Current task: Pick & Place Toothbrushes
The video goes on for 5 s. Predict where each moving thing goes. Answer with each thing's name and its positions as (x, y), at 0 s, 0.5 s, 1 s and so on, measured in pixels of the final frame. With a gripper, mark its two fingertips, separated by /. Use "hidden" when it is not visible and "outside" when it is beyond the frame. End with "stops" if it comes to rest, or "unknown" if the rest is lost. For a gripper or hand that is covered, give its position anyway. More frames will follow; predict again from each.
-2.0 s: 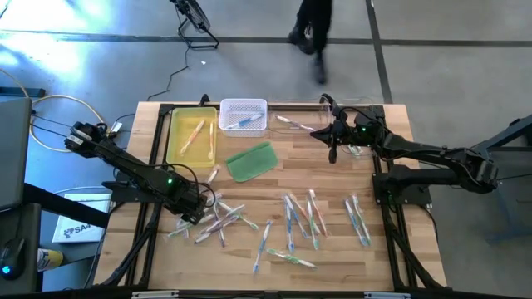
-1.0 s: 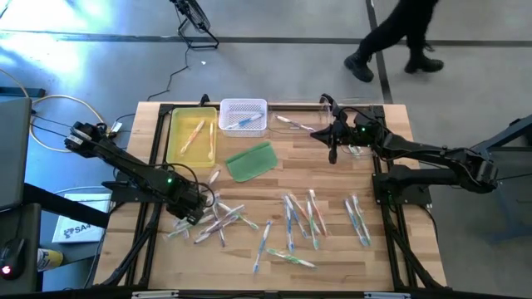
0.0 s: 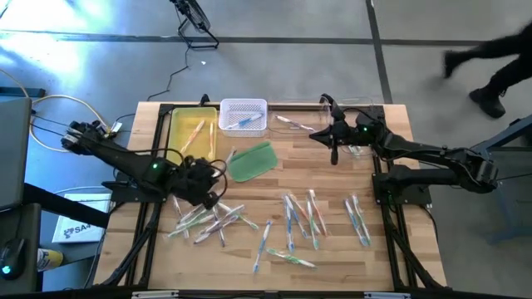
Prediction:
wrapped purple toothbrush: (220, 169) (241, 146) (263, 136) (273, 132) (274, 134) (274, 135) (274, 136) (274, 136) (274, 136) (275, 134) (277, 126)
robot's left gripper: (219, 178)/(219, 178) (243, 148)/(243, 148) (264, 137)/(264, 137) (272, 139)/(272, 139) (273, 141)/(273, 141) (272, 141)/(272, 142) (272, 143)/(272, 143) (272, 143)/(272, 143) (272, 141)/(273, 144) stops
robot's right gripper: (309, 136)/(309, 136) (310, 133)/(310, 133) (309, 131)/(309, 131) (302, 141)/(302, 130) (282, 141)/(282, 131) (274, 145)/(273, 134) (274, 142)/(273, 133) (273, 140)/(273, 140) (273, 141)/(273, 140) (274, 136)/(274, 135) (275, 131)/(275, 131)

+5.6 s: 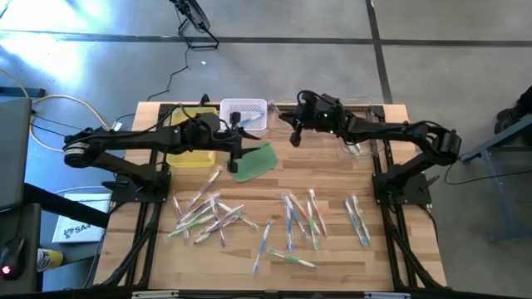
wrapped purple toothbrush: (280, 117) (290, 107) (298, 102) (297, 111) (299, 117) (298, 124) stops
robot's right gripper: (279, 115)/(279, 115) (290, 104)/(290, 104) (295, 102)/(295, 102) (296, 112)/(296, 112) (297, 117)/(299, 115) (296, 113)/(299, 108) (290, 116)/(292, 111) (287, 124)/(288, 120) (283, 132)/(284, 128) (279, 143)/(280, 139) (276, 152)/(276, 147)

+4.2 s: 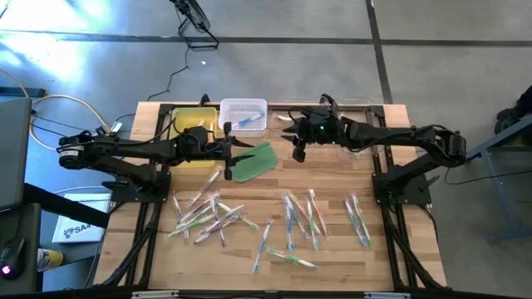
robot's left gripper: (255, 147)/(255, 155) (255, 148)/(255, 156) (255, 148)/(255, 156) (255, 148)/(255, 156) (255, 148)/(255, 156) (255, 148)/(255, 156) (245, 163)/(243, 171) (223, 183)/(224, 189) (198, 185)/(202, 190) stops
robot's right gripper: (281, 136)/(282, 132) (278, 147)/(279, 143) (273, 154)/(274, 149) (273, 153)/(273, 149) (284, 151)/(284, 149) (302, 157)/(302, 155) stops

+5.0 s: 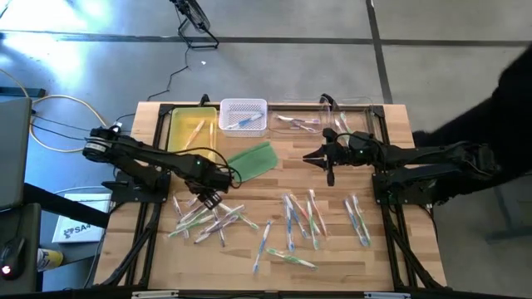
wrapped purple toothbrush: (205, 187) (205, 187) (205, 187) (205, 188) (205, 188) (205, 189) (229, 174) (255, 150) (271, 140) (277, 140) (278, 140)
robot's left gripper: (198, 188)/(203, 194) (195, 183)/(201, 192) (195, 186)/(201, 194) (200, 188)/(206, 195) (200, 189)/(205, 193) (205, 189)/(206, 189) (227, 177)/(227, 177) (260, 152)/(260, 152) (276, 138)/(276, 138) (281, 141)/(281, 142) (281, 142)/(281, 142)
robot's right gripper: (303, 160)/(303, 158) (303, 160)/(303, 158) (303, 160)/(303, 158) (303, 160)/(303, 158) (303, 160)/(303, 158) (303, 160)/(303, 158) (303, 160)/(303, 158) (302, 154)/(302, 152) (306, 149)/(306, 142) (288, 145)/(288, 133) (279, 144)/(280, 135)

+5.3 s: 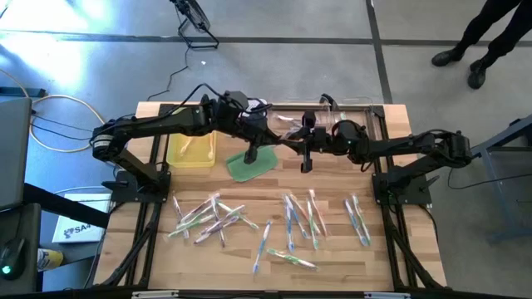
wrapped purple toothbrush: (279, 140) (280, 140) (280, 140) (279, 138) (284, 129) (296, 114) (302, 110) (300, 114) (298, 117) (296, 123) (295, 128)
robot's left gripper: (281, 142)/(281, 142) (282, 136)/(281, 143) (282, 133)/(281, 145) (280, 136)/(278, 148) (264, 127)/(263, 140) (254, 135)/(253, 146) stops
robot's right gripper: (279, 140)/(279, 139) (279, 140)/(279, 139) (279, 140)/(279, 139) (279, 138)/(279, 137) (283, 131)/(283, 130) (293, 112)/(293, 112) (298, 105)/(299, 104) (287, 109)/(287, 108) (292, 113)/(292, 113) (294, 120)/(295, 119) (294, 121)/(294, 120)

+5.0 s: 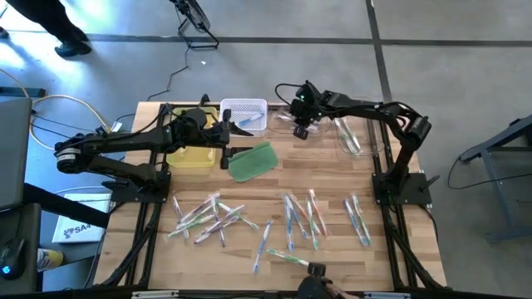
robot's right gripper: (294, 121)/(294, 120) (291, 122)/(294, 114) (292, 115)/(292, 114) (301, 126)/(301, 126) (303, 144)/(303, 144) (304, 157)/(304, 157) (304, 155)/(304, 154) (313, 158)/(313, 158) (338, 189)/(338, 189) (349, 209)/(350, 209) (347, 219)/(353, 215)

